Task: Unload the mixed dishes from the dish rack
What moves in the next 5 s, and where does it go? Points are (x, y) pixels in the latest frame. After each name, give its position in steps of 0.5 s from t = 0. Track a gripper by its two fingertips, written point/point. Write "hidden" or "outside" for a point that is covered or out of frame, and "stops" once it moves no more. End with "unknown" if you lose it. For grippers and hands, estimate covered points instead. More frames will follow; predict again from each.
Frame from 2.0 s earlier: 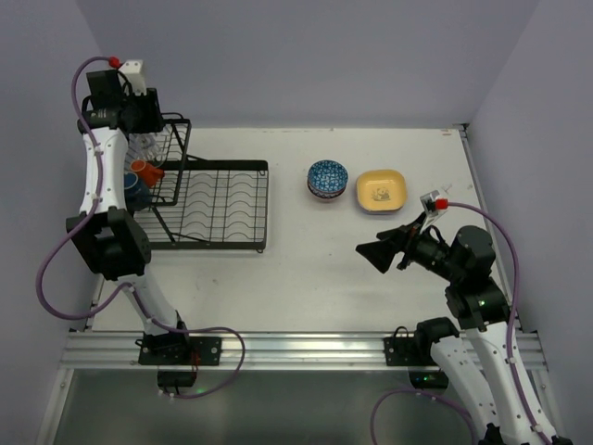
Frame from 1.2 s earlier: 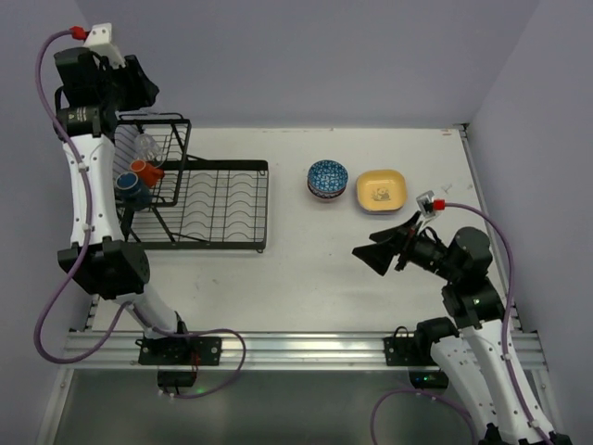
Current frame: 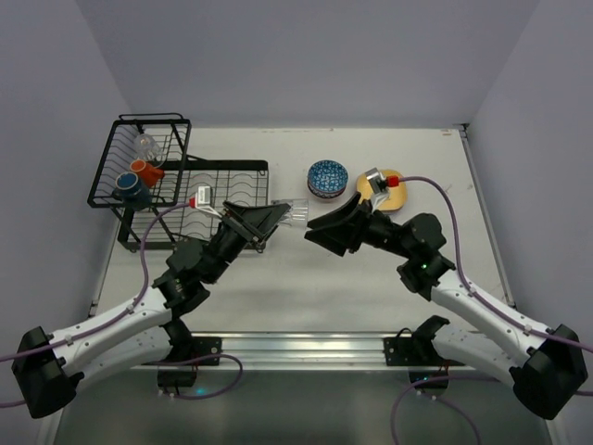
clear glass: (291, 212) (298, 221) (324, 214) hidden (339, 243) stops
robot's left gripper: (287, 209)/(288, 205) (295, 218)/(295, 213) (251, 191)/(271, 181) (209, 218)/(243, 215) (173, 226)/(208, 221) (179, 227)/(218, 224) (170, 179)/(211, 171) (122, 140)/(159, 131) (130, 139)/(164, 132) (138, 142)/(163, 137) (140, 144)/(156, 141)
robot's right gripper: (306, 234)/(307, 224) (295, 231)/(295, 229) (319, 215)/(321, 214) (337, 233)/(339, 232) (332, 249)/(334, 248) (325, 251)/(335, 246) (333, 226)/(349, 219) (343, 249)/(366, 239) (340, 252)/(362, 241) stops

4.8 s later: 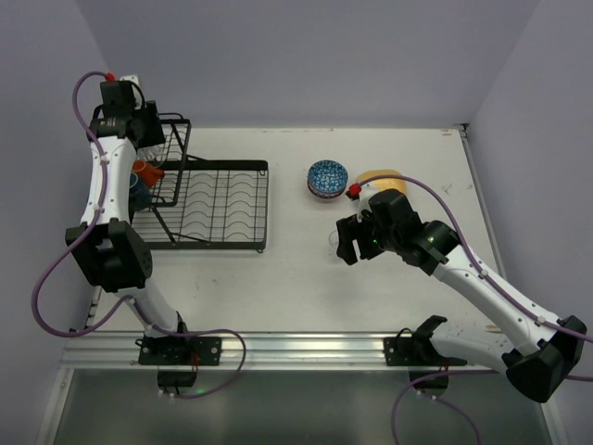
clear glass: (147, 148) (147, 148) (142, 142) (192, 122) (244, 185) (265, 198) (284, 200) hidden hidden (380, 243) (378, 244)
robot's left gripper: (138, 143)/(160, 139) (139, 144)/(157, 141) (132, 130)/(150, 125) (177, 99)/(196, 100) (233, 164)/(236, 167) (259, 183)/(258, 182) (279, 188)/(279, 186) (224, 163)/(245, 154) (215, 207)/(248, 214) (213, 217)/(246, 228) (215, 216)/(248, 228)
robot's right gripper: (338, 252)/(360, 241) (338, 252)/(360, 241) (338, 252)/(360, 241) (341, 235)/(363, 223) (314, 229)/(316, 208) (288, 221)/(287, 200) (276, 211)/(276, 209) (334, 199)/(336, 198) (373, 233)/(375, 232) (369, 248)/(372, 248) (368, 249)/(371, 248)

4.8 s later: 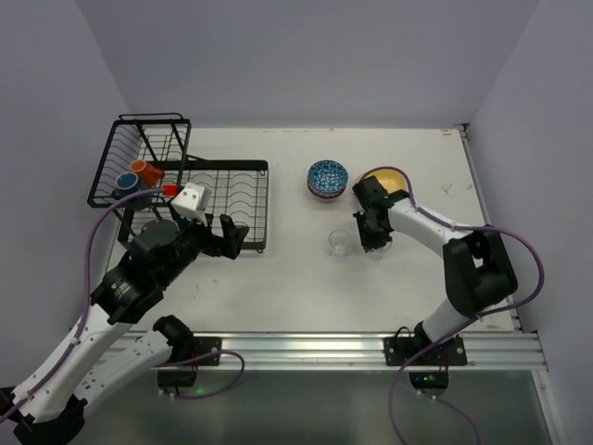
robot's left gripper: (215, 216)/(248, 227) (217, 216)/(249, 228) (206, 201)/(243, 206) (126, 141)/(165, 126) (100, 171)/(129, 144) (105, 193)/(141, 173) (113, 183)/(151, 173) (111, 188)/(149, 180) (121, 187)/(145, 182) (121, 187)/(145, 182) (113, 176)/(139, 171)
robot's right gripper: (368, 250)/(370, 249) (364, 248)/(374, 247) (365, 228)/(384, 226) (357, 225)/(389, 218) (357, 219)/(386, 213) (348, 225)/(375, 218) (343, 234)/(366, 223) (341, 237)/(362, 225) stops

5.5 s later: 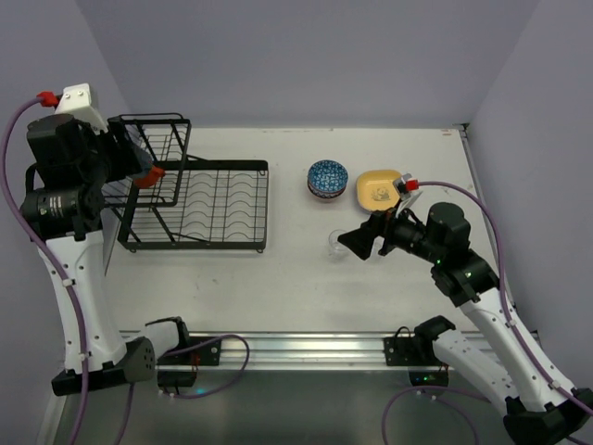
blue mug: (132, 160) (173, 165) (208, 186) (212, 192) (214, 195) (217, 196) (292, 204) (406, 223) (426, 242) stops
robot's left gripper: (111, 157)/(138, 151) (163, 163)/(184, 163) (196, 188)/(205, 189) (200, 189)/(204, 190) (203, 191)/(206, 194) (207, 194)/(209, 197) (152, 169)/(179, 162) (154, 194)/(187, 188) (163, 203)/(198, 202) (166, 207)/(201, 207) (164, 207)/(200, 208)
robot's right gripper: (339, 237)/(361, 225) (334, 239)/(347, 222) (302, 248)/(300, 230) (263, 211)/(258, 192) (238, 210)/(234, 193) (224, 208)/(223, 206) (282, 209)/(283, 208) (418, 224)/(421, 225) (415, 241)/(417, 242) (412, 244)/(415, 244) (411, 237)/(414, 238)

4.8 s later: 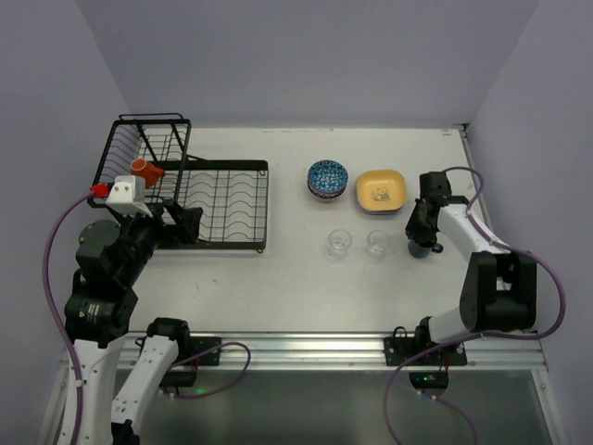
orange mug: (146, 172) (146, 172) (146, 172) (146, 172) (146, 172) (146, 172) (146, 172) (146, 172) (148, 169) (146, 157) (171, 125)
robot's left gripper: (164, 208)/(200, 208) (160, 204)/(197, 202) (138, 154)/(178, 144) (106, 150)/(128, 116) (135, 160)/(143, 125) (141, 183)/(150, 152) (141, 189)/(149, 162) (144, 189)/(151, 167) (146, 186)/(153, 163) (144, 174)/(150, 150) (134, 128)/(142, 104)
robot's right gripper: (411, 237)/(414, 238) (410, 224)/(423, 230) (404, 193)/(438, 202) (383, 208)/(413, 211) stops

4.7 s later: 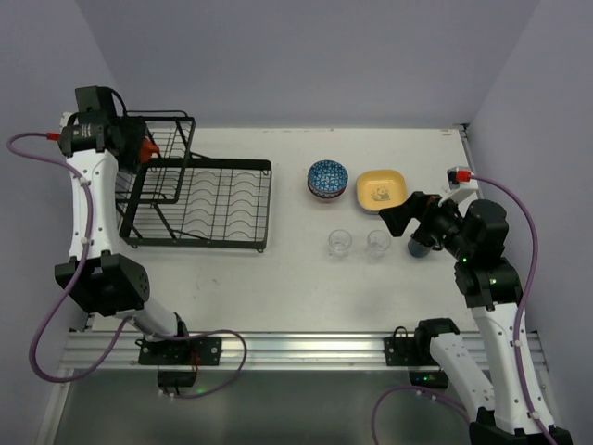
orange mug: (142, 148) (198, 102) (301, 235) (310, 250) (318, 255) (316, 249) (310, 239) (300, 238) (302, 243) stops
robot's left gripper: (139, 162)/(145, 137) (202, 105)/(213, 100) (314, 223)/(312, 245) (327, 246)/(320, 276) (334, 246)/(328, 276) (312, 213)/(326, 245) (200, 225)/(236, 230) (195, 231)/(230, 238) (191, 231)/(225, 238) stops
robot's right gripper: (382, 210)/(411, 209) (373, 215)/(398, 209) (356, 236)/(355, 224) (341, 256)/(334, 250) (322, 260)/(322, 259) (330, 239)/(331, 238) (311, 227)/(313, 227) (288, 241)/(289, 240) (292, 247)/(293, 247) (292, 249)/(296, 247) (284, 249)/(298, 243)

